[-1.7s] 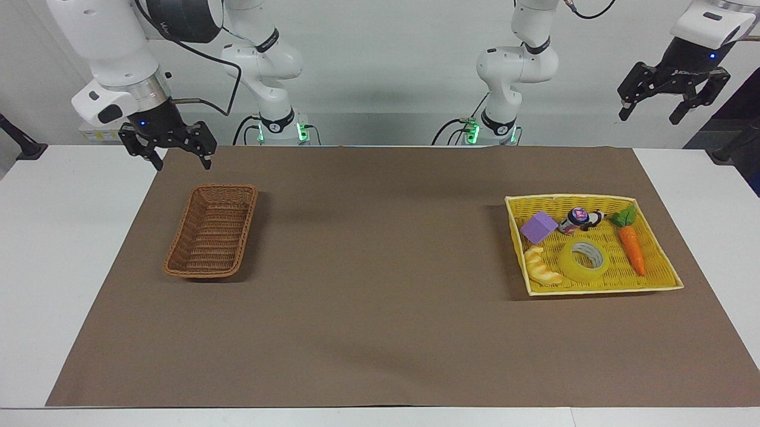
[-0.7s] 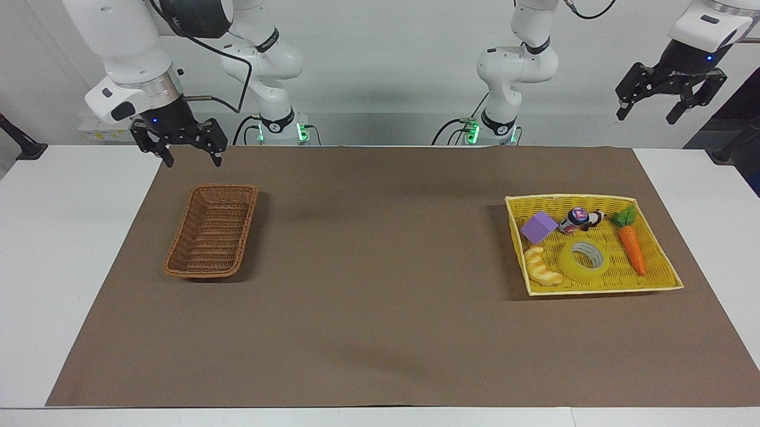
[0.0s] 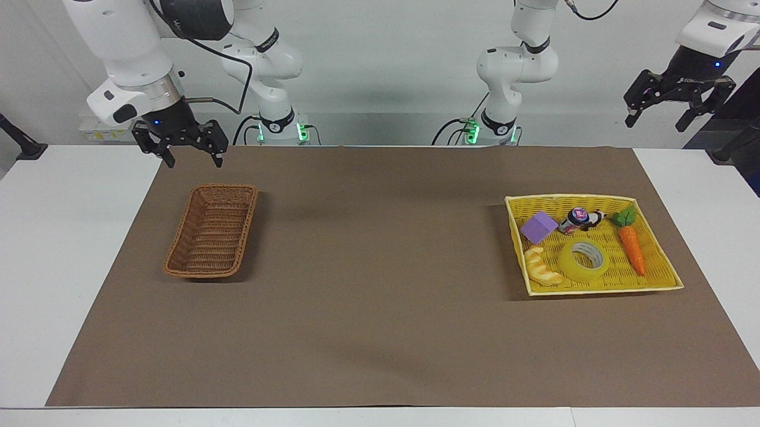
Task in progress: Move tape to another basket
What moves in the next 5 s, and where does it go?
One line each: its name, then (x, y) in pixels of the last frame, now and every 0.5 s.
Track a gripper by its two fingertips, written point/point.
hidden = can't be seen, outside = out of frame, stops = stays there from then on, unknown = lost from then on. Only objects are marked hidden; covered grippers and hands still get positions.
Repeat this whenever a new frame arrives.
yellow tape roll: (583, 260) (583, 260) (583, 260) (583, 260) (583, 260) (583, 260) (582, 257) (581, 248) (565, 235) (508, 223) (460, 212)
robot's left gripper: (632, 124)/(679, 128) (634, 131)/(681, 135) (622, 152)/(667, 156) (608, 209)/(649, 212) (602, 251)/(639, 254) (593, 256)/(626, 258) (588, 255)/(609, 257) (596, 257)/(604, 258) (586, 235)/(595, 237) (521, 228)/(529, 229) (473, 218)/(481, 220)
robot's right gripper: (174, 165)/(218, 164) (177, 163)/(221, 162) (180, 162)/(223, 161) (182, 162)/(225, 162) (189, 166)/(232, 164) (200, 170)/(241, 167) (233, 174)/(269, 164) (282, 173)/(314, 158) (330, 174)/(357, 155) (351, 178)/(378, 160) (369, 190)/(396, 175)

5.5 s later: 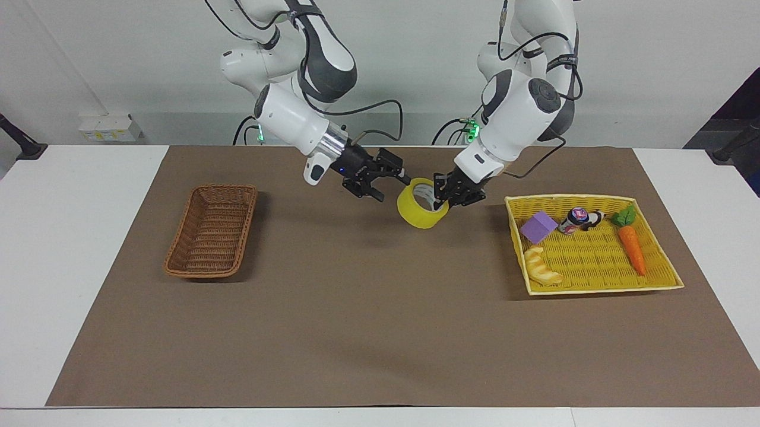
yellow tape roll: (423, 203) (410, 198) (407, 196) (404, 195) (396, 195) (372, 195) (319, 191) (258, 192) (222, 203) (207, 215) (207, 216)
robot's left gripper: (435, 209)/(443, 211) (422, 203)/(429, 205) (419, 200)/(426, 203) (417, 198)/(433, 204) (426, 197)/(448, 205) (490, 206)/(526, 212) (567, 203)/(611, 210) (615, 161)/(666, 166) (608, 141)/(658, 148) (609, 138)/(657, 145) (617, 137)/(664, 142)
robot's right gripper: (384, 199)/(408, 183) (389, 201)/(412, 188) (401, 198)/(408, 194) (403, 198)/(403, 198) (397, 199)/(397, 199) (374, 197)/(374, 197) (318, 194)/(318, 194) (250, 194)/(250, 194) (208, 206)/(208, 206) (198, 219)/(198, 219) (201, 220)/(201, 220)

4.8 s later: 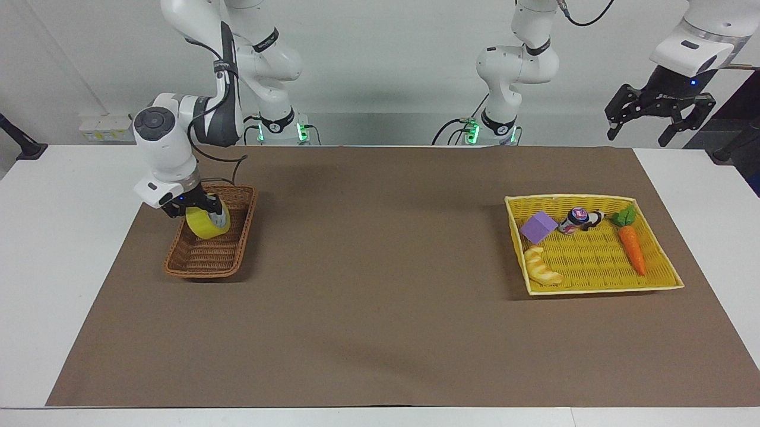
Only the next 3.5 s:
yellow tape roll: (208, 217) (207, 215) (221, 204) (212, 217) (219, 217) (224, 212) stops
robot's right gripper: (198, 220)/(198, 220) (197, 218)/(210, 218) (174, 200)/(212, 203) (175, 179)/(214, 182) (175, 179)/(214, 181) (173, 160)/(213, 163) (173, 159)/(214, 160) (178, 161)/(219, 162)

